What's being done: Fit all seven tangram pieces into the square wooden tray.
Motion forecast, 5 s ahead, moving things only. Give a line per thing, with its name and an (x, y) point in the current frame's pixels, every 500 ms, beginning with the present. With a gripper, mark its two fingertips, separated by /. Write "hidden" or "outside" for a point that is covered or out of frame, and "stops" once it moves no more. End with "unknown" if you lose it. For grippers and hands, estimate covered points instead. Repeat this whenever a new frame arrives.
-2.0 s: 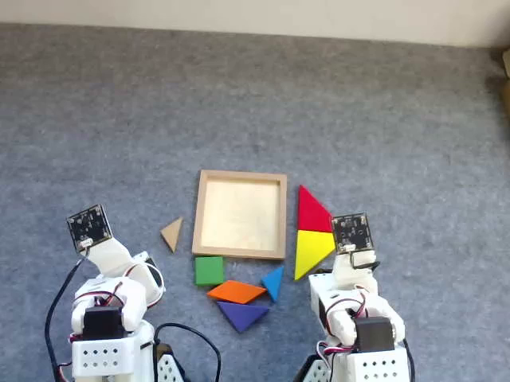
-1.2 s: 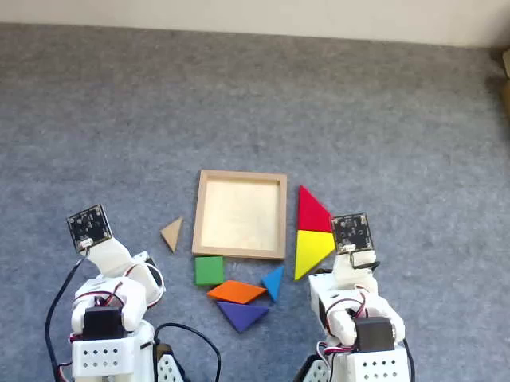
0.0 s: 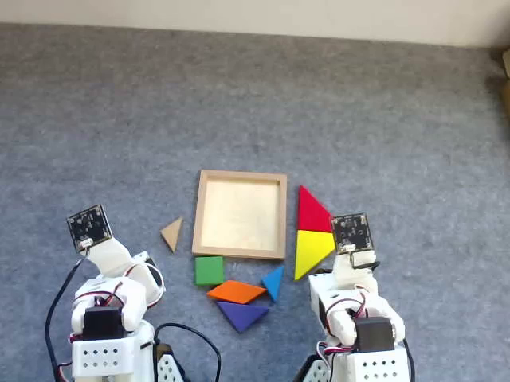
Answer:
yellow large triangle: (314, 248) (314, 248) (314, 248) (314, 248) (314, 248) (316, 250) (319, 251) (329, 256) (342, 258) stops
right gripper: (339, 301)/(347, 301) (349, 291)/(357, 292) (367, 246)/(375, 247) (377, 241)/(384, 244) (341, 230)/(349, 233) (327, 234)/(335, 237) (321, 243)/(329, 245) (326, 252)/(334, 253) (342, 255)/(350, 254) (351, 248)/(359, 247) (330, 237)/(346, 241)

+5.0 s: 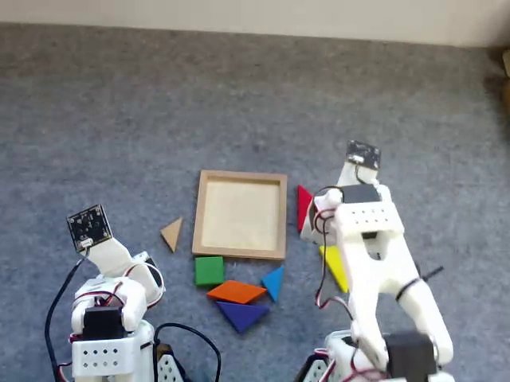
right gripper: (330, 237)/(346, 241) (320, 251)/(357, 259) (322, 246)/(357, 257) (323, 240)/(358, 254) (324, 234)/(358, 251) (324, 235)/(357, 252) (325, 236)/(357, 252) (327, 238)/(360, 251) (330, 240)/(363, 249) (312, 237)/(346, 239) (289, 237)/(323, 233)

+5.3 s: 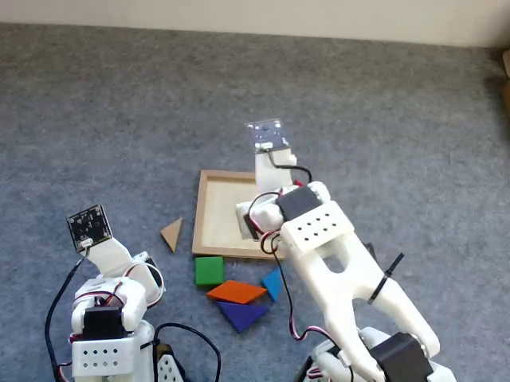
right gripper: (275, 236)/(309, 229) (262, 225)/(295, 220) (249, 214)/(281, 211) (249, 216)/(281, 214) (247, 215)/(283, 212) (246, 214)/(283, 210) (247, 216)/(281, 207) (251, 217)/(278, 206) (258, 216)/(275, 211) (273, 217)/(285, 213) (297, 224)/(314, 216)

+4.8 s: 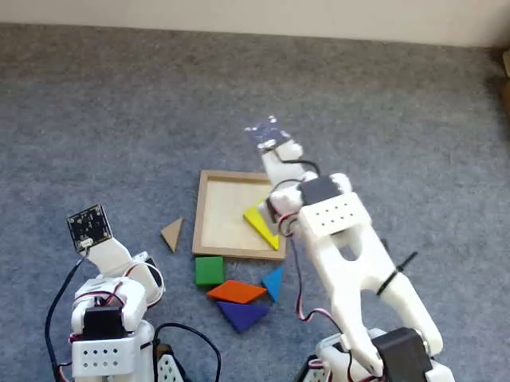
red large triangle: hidden hidden hidden hidden (316, 208) (321, 206) (332, 204) hidden hidden hidden hidden
right gripper: (292, 221)/(303, 216) (306, 228)/(330, 215) (301, 227)/(328, 208) (302, 224)/(327, 206) (303, 221)/(326, 203) (309, 218)/(329, 200) (316, 214)/(337, 197) (295, 208)/(314, 190) (265, 213)/(277, 190) (253, 217)/(260, 190) (247, 216)/(254, 188)

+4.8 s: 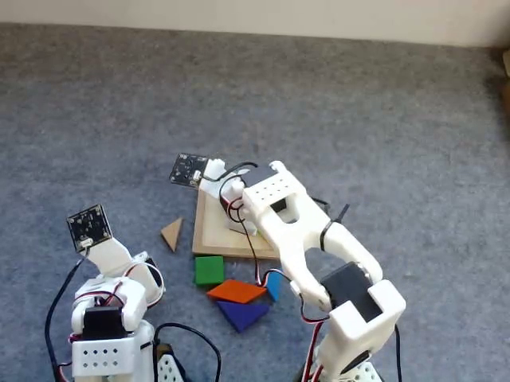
right gripper: (248, 216)/(253, 189) (246, 216)/(255, 186) (247, 213)/(261, 182) (260, 207)/(274, 186) (261, 207)/(273, 192) (260, 207)/(271, 194) (257, 221)/(269, 209) (253, 244)/(267, 234) (248, 268)/(264, 258) (243, 286)/(262, 275) (238, 300)/(259, 285)

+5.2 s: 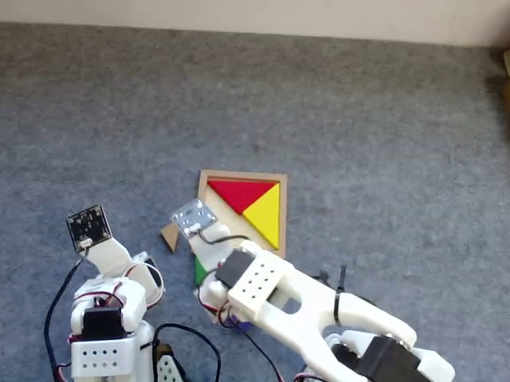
orange parallelogram: hidden hidden hidden hidden (243, 287) (245, 287) (252, 288) (251, 271) (244, 244) (237, 223) (238, 227)
purple medium triangle: (242, 314) (242, 314) (245, 315) (249, 317) (251, 320) stops
right gripper: (236, 306)/(258, 290) (231, 314)/(256, 297) (234, 308)/(259, 290) (236, 303)/(260, 285) (236, 299)/(258, 279) (239, 298)/(259, 279) (244, 295)/(262, 280) (243, 280)/(261, 266) (237, 253)/(256, 241) (228, 230)/(249, 222) (228, 232)/(249, 226)

